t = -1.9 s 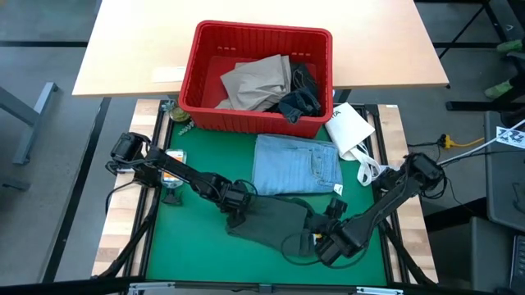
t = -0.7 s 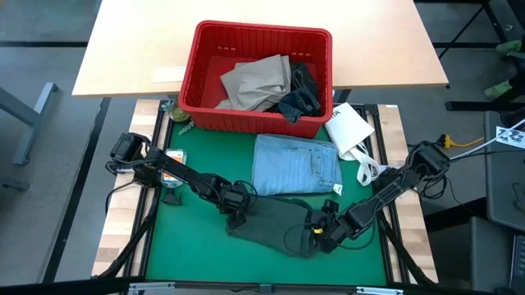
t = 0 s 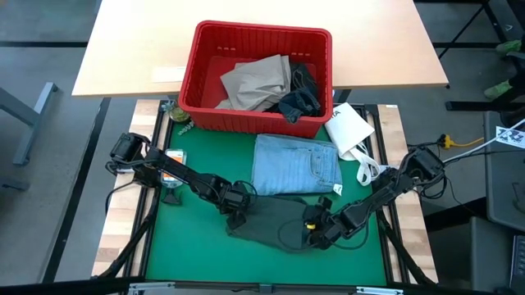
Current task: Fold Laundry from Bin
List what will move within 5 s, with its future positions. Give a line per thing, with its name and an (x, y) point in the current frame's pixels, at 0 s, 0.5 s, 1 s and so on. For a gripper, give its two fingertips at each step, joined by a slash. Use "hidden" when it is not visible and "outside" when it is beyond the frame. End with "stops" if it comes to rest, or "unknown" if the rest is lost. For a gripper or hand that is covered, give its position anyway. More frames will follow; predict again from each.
folded dark green garment: (273, 223) (272, 223) (266, 226) (267, 221) (274, 209) (281, 194) (290, 170) (296, 164) stops
left gripper: (245, 216)/(249, 211) (244, 216)/(247, 214) (244, 215)/(246, 212) (248, 207)/(250, 204) (256, 196)/(257, 193) (263, 182)/(264, 179) (266, 160)/(267, 157) (266, 156)/(267, 152) (263, 157)/(264, 151) (259, 158)/(262, 151) (255, 157)/(257, 149)
right gripper: (303, 225)/(304, 220) (301, 224)/(302, 221) (292, 225)/(292, 222) (289, 219)/(290, 216) (291, 208)/(291, 205) (294, 194)/(294, 191) (301, 173)/(301, 170) (305, 162)/(305, 159) (307, 163)/(307, 158) (309, 164)/(309, 157) (316, 160)/(315, 151)

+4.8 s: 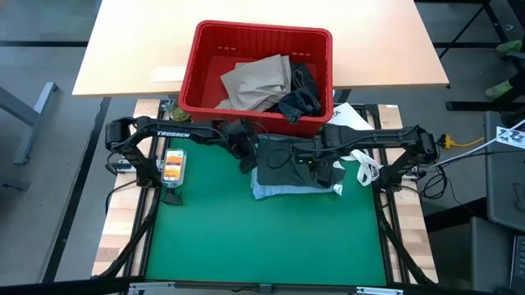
left gripper: (258, 158)/(260, 150) (251, 155)/(253, 147) (260, 167)/(262, 159) (268, 177)/(270, 173) (269, 180)/(271, 176) (272, 169)/(273, 166) (275, 159)/(276, 156) (276, 154)/(276, 151) (273, 148)/(274, 144) (271, 149)/(272, 145) (271, 162)/(272, 158)
right gripper: (310, 165)/(310, 157) (324, 152)/(323, 143) (313, 158)/(313, 151) (311, 171)/(311, 166) (311, 175)/(311, 171) (310, 170)/(310, 166) (311, 166)/(311, 163) (313, 165)/(313, 162) (310, 157)/(310, 154) (309, 156)/(309, 153) (312, 168)/(311, 165)

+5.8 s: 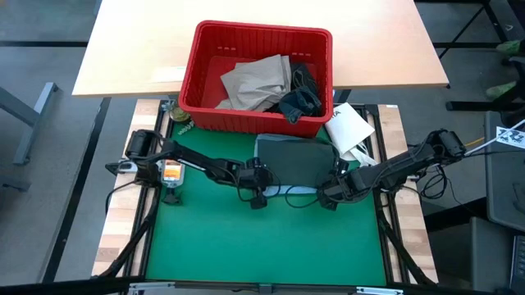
dark blue jeans: (297, 95) (297, 95) (297, 95) (297, 95) (297, 95) (297, 95) (297, 95) (297, 95) (296, 92) (292, 84) (295, 91)
beige garment: (256, 84) (256, 84) (256, 84) (256, 84) (256, 84) (256, 84) (256, 84) (256, 84) (255, 84) (248, 84) (243, 83)
left gripper: (272, 183)/(273, 179) (264, 183)/(264, 181) (236, 174)/(236, 172) (219, 173)/(219, 171) (216, 181)/(216, 179) stops
right gripper: (317, 188)/(316, 184) (313, 180)/(313, 176) (309, 160)/(310, 156) (305, 134)/(307, 128) (302, 107)/(304, 99) (293, 104)/(296, 93) (288, 104)/(291, 94) (290, 102)/(291, 98) (292, 95)/(293, 92) (305, 71)/(306, 68) (317, 79)/(318, 75)

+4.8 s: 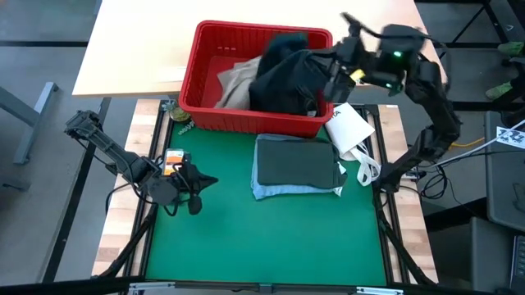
dark blue jeans: (290, 79) (302, 110) (292, 118) (283, 126) (274, 132) (269, 133) (265, 133) (254, 130) (242, 124) (232, 120) (232, 120)
left gripper: (218, 181)/(218, 179) (219, 181)/(219, 179) (223, 181)/(223, 174) (227, 181)/(226, 169) (230, 181)/(229, 166) (229, 180)/(229, 170) (229, 180)/(229, 175) (211, 165)/(210, 161) (188, 148)/(187, 144) (170, 134)/(168, 130) (170, 134)/(169, 130)
right gripper: (313, 57)/(313, 53) (325, 112)/(325, 108) (301, 141)/(301, 137) (277, 170)/(277, 167) (255, 193)/(255, 189) (242, 188)/(242, 183) (229, 184)/(230, 177) (242, 156)/(244, 148) (262, 123)/(264, 113) (276, 95)/(280, 83) (274, 98)/(280, 86)

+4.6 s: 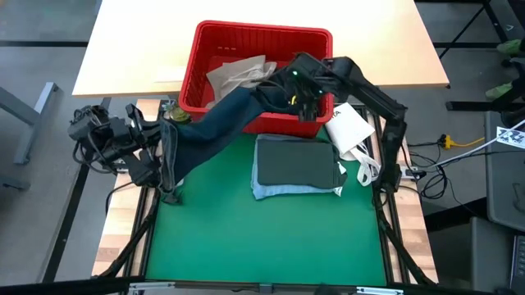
dark blue jeans: (232, 120) (232, 120) (232, 119) (232, 118) (234, 115) (239, 110) (246, 113) (247, 127) (242, 139) (238, 142) (235, 144)
left gripper: (170, 134)/(168, 130) (171, 134)/(169, 130) (171, 123)/(168, 119) (169, 117)/(167, 114) (168, 114)/(161, 106) (167, 110)/(157, 99) (167, 109)/(158, 98) (168, 110)/(160, 98) (169, 111)/(162, 98) (169, 111)/(162, 98) (171, 118)/(165, 105)
right gripper: (275, 93)/(279, 81) (274, 99)/(280, 88) (276, 99)/(280, 91) (276, 97)/(279, 93) (276, 89)/(278, 86) (278, 79)/(279, 76) (274, 86)/(274, 82) (257, 125)/(256, 122) (230, 182)/(229, 179) (212, 213)/(210, 207) (212, 211)/(208, 201)

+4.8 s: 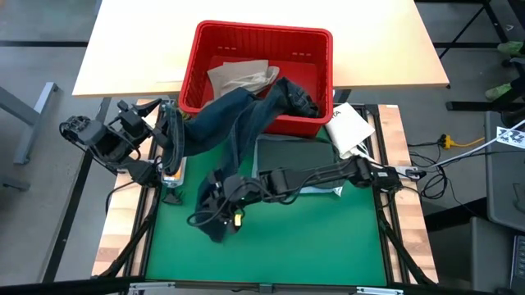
dark blue jeans: (235, 143) (235, 145) (234, 148) (234, 150) (232, 151) (232, 152) (232, 152) (232, 152) (232, 152) (234, 150) (251, 149)
left gripper: (169, 111)/(162, 98) (174, 129)/(169, 116) (179, 147)/(176, 134) (182, 163)/(181, 150) (179, 171)/(176, 160) stops
right gripper: (210, 218)/(206, 209) (215, 200)/(211, 189) (220, 181)/(217, 169) (231, 156)/(230, 142) (268, 105)/(271, 92) (284, 91)/(292, 83) (280, 98)/(289, 91) (281, 97)/(287, 93) (282, 95)/(285, 93) (286, 92)/(288, 88) (315, 129)/(315, 125)

